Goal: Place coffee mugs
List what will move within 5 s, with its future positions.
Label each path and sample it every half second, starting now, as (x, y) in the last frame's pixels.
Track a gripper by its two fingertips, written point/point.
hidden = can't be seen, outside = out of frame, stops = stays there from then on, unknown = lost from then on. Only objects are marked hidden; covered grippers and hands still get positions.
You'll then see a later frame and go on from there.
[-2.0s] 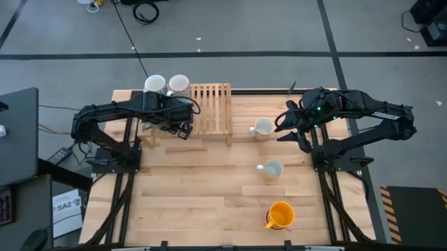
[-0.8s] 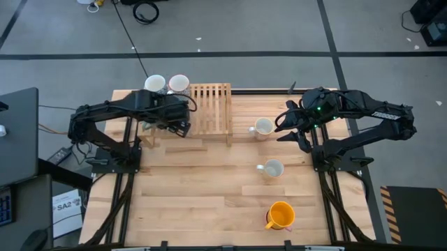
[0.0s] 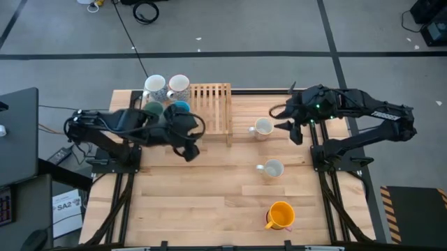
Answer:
pink patterned mug with cream interior: (263, 129) (263, 129) (263, 129) (263, 129) (263, 129) (265, 130) (267, 133) (269, 138) (270, 141) (268, 140) (267, 138)
robot's left gripper: (198, 125)/(202, 132) (225, 130)/(228, 138) (228, 133)/(231, 141) stops
robot's right gripper: (274, 126)/(275, 118) (275, 116)/(278, 109) (271, 116)/(275, 111) (268, 122)/(272, 117) (267, 126)/(271, 121) (267, 129)/(270, 123) (269, 127)/(269, 125) (267, 132)/(266, 130) (265, 134)/(264, 133) (262, 132)/(261, 130) (262, 133)/(260, 129)

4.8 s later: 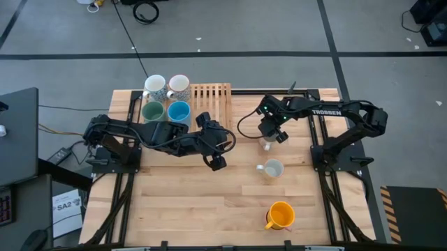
pink patterned mug with cream interior: (267, 139) (267, 138) (268, 137) (268, 137) (268, 137) (268, 137) (268, 137) (268, 136) (266, 135) (264, 134) (259, 115)
robot's left gripper: (228, 133)/(231, 141) (228, 133)/(231, 141) (228, 133)/(231, 141) (219, 135)/(222, 144) (213, 159)/(214, 167) (212, 158)/(213, 165) (213, 158)/(213, 165) (213, 158)/(213, 165) (210, 160)/(210, 168) (202, 162)/(202, 170) (200, 164)/(200, 172)
robot's right gripper: (262, 132)/(261, 130) (262, 133)/(259, 128) (261, 133)/(258, 128) (261, 130)/(258, 125) (265, 125)/(263, 118) (274, 127)/(277, 123) (278, 133)/(283, 131) (274, 137)/(279, 135) (275, 141)/(277, 140) (270, 136)/(271, 135) (265, 111)/(266, 111)

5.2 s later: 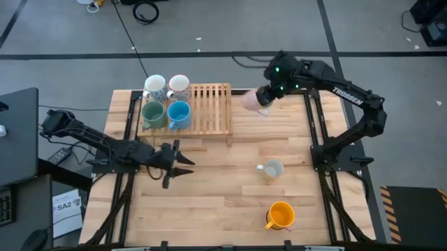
pink patterned mug with cream interior: (254, 100) (230, 84) (225, 89) (222, 94) (225, 99) (226, 101) (226, 101) (226, 101) (225, 100) (223, 98) (223, 97)
robot's right gripper: (260, 96)/(261, 96) (235, 79)/(236, 79) (226, 87)/(227, 87) (227, 90)/(228, 90) (230, 94)/(231, 93) (231, 95)/(232, 94) (230, 96)/(231, 96) (230, 96)/(231, 95) (228, 95)/(229, 93) stops

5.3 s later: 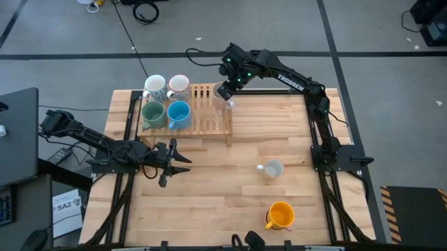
robot's right gripper: (223, 93)/(227, 89) (218, 88)/(222, 84) (218, 88)/(221, 85) (217, 83)/(220, 80) (232, 71)/(235, 67) (253, 89)/(257, 83) (237, 112)/(241, 106) (230, 106)/(234, 101) (227, 106)/(231, 101) (227, 102)/(231, 98) (227, 102)/(229, 99)

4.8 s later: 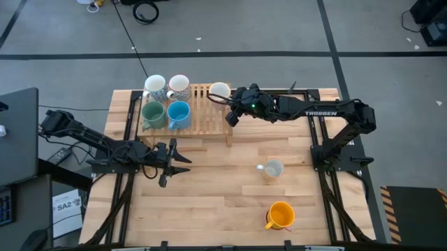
pink patterned mug with cream interior: (220, 96) (218, 94) (216, 93) (212, 87) (204, 89) (203, 89) (203, 89) (202, 89) (201, 87) stops
robot's right gripper: (227, 102)/(230, 98) (226, 101)/(229, 98) (223, 96)/(226, 93) (220, 88)/(222, 85) (211, 88)/(213, 85) (209, 88)/(211, 86) (209, 89)/(211, 87) (208, 90)/(211, 88) (207, 90)/(210, 88) (206, 91)/(209, 88) (202, 95)/(207, 91)

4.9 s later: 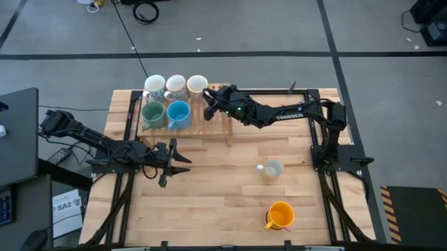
robot's right gripper: (203, 94)/(207, 91) (203, 94)/(208, 90) (203, 95)/(209, 89) (204, 94)/(211, 87) (220, 92)/(226, 85) (254, 117)/(256, 110) (280, 141)/(286, 135) (280, 160)/(285, 152) (278, 168)/(283, 161) (280, 169)/(284, 162) (278, 165)/(278, 164)

